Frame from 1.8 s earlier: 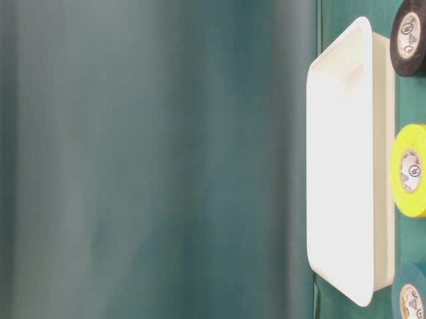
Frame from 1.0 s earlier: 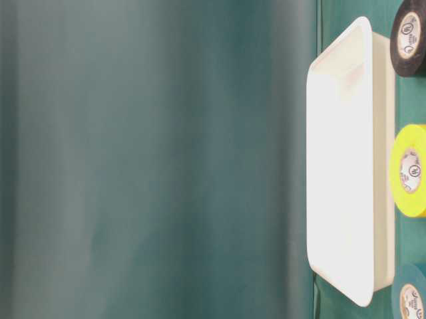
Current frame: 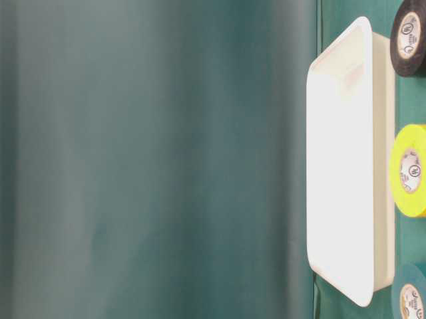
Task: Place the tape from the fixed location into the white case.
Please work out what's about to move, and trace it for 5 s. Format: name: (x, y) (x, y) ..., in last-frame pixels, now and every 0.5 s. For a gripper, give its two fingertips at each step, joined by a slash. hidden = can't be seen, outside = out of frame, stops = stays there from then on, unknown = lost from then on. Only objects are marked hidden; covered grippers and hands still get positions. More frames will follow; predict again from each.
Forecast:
black robot gripper: outside outside (118, 257)/(126, 258) (111, 191)/(123, 197) (114, 100)/(126, 116) (124, 50)/(132, 75) (124, 46)/(132, 72) (168, 35)/(168, 62) (200, 30)/(193, 54) (207, 30)/(197, 50) (206, 29)/(196, 46)

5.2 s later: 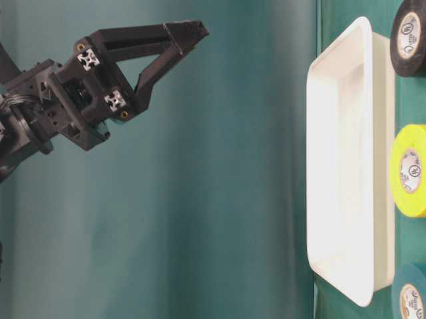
black robot gripper: (206, 29)/(196, 43) (221, 38)/(201, 31) (245, 49)/(214, 28) (274, 50)/(240, 29) (304, 51)/(265, 30) (387, 65)/(343, 39) (425, 69)/(394, 39) (425, 70)/(413, 40) (425, 67)/(415, 39) stops

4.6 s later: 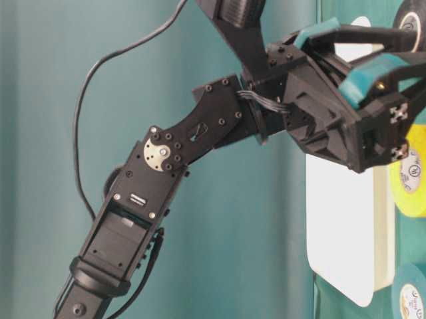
black tape roll: (414, 37) (414, 42) (414, 47) (387, 44) (326, 38) (251, 35) (189, 33) (168, 31) (168, 38) (169, 63) (169, 81)
black robot gripper: (425, 65)/(415, 39) (425, 64)/(417, 42) (425, 63)/(418, 45) (402, 58)/(389, 42) (345, 51)/(325, 37) (267, 45)/(249, 34) (201, 39)/(187, 29) (178, 38)/(164, 27) (178, 45)/(165, 35) (179, 70)/(169, 63) (177, 86)/(169, 82)

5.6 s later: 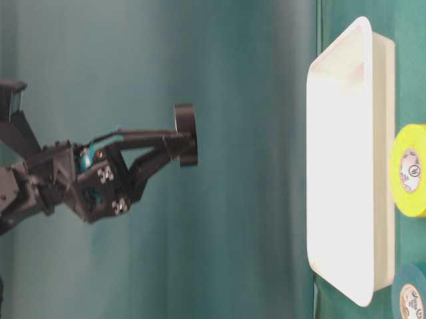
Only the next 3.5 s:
black tape roll: (186, 135) (188, 151) (246, 162) (305, 167) (327, 170) (337, 171) (346, 171) (355, 171)
black robot gripper: (194, 141)/(186, 136) (197, 157)/(188, 151) (259, 168)/(247, 161) (320, 172)/(306, 166) (343, 174)/(329, 168) (332, 180)/(316, 172) (316, 186)/(296, 176) (300, 192)/(276, 180)

